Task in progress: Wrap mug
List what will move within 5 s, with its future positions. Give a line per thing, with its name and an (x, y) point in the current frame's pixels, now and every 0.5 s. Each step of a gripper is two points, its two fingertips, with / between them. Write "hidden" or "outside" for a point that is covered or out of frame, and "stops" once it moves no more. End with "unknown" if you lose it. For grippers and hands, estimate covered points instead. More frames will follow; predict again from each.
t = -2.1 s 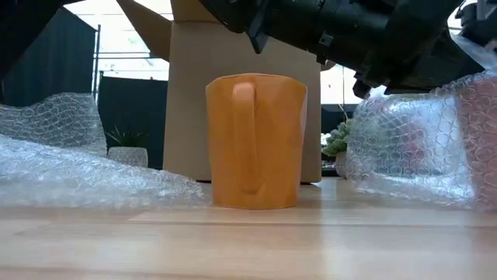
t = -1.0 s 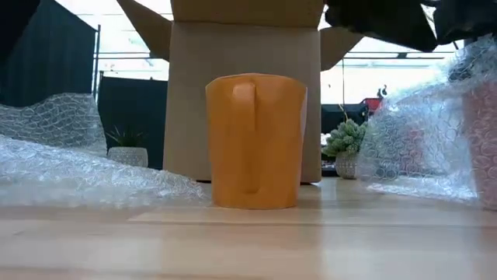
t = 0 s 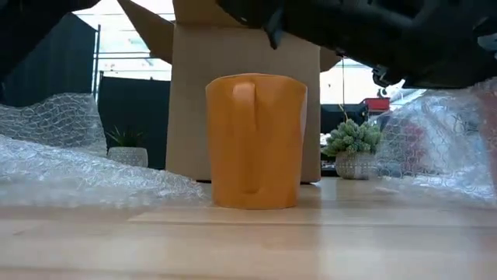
bubble wrap sheet: (441, 144) (442, 144) (443, 144) (443, 144) (446, 145) (450, 144) (453, 143) stops

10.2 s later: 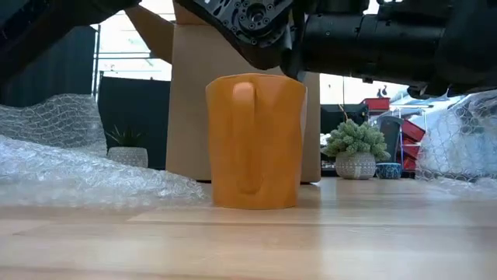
bubble wrap sheet: (461, 143) (464, 144) (465, 144) (464, 144) (465, 144) (465, 141) (468, 141) (472, 145) (476, 149) stops

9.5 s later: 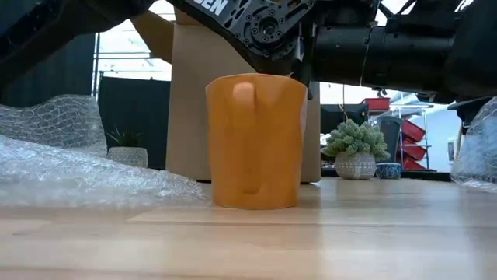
bubble wrap sheet: (478, 147) (478, 147) (478, 147) (478, 147) (475, 147) (475, 147) (477, 147) (482, 145) (486, 141) (488, 142) (491, 143)

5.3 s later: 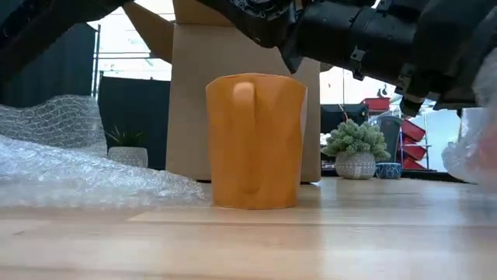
pink mug: (494, 148) (464, 138) (455, 136) (460, 141) (461, 142) (461, 142) (460, 141) (451, 141) (436, 142) (424, 144) (419, 144)
bubble wrap sheet: (480, 134) (453, 124) (445, 122) (449, 125) (450, 126) (450, 126) (450, 126) (433, 127) (414, 129) stops
left gripper: outside (486, 87)/(492, 78) (486, 88)/(492, 79) (485, 89)/(492, 81) (485, 89)/(492, 81) (485, 89)/(492, 82) (479, 92)/(486, 84) (473, 94)/(481, 86) (464, 97)/(473, 90) (448, 100)/(459, 94) (417, 95)/(439, 90)

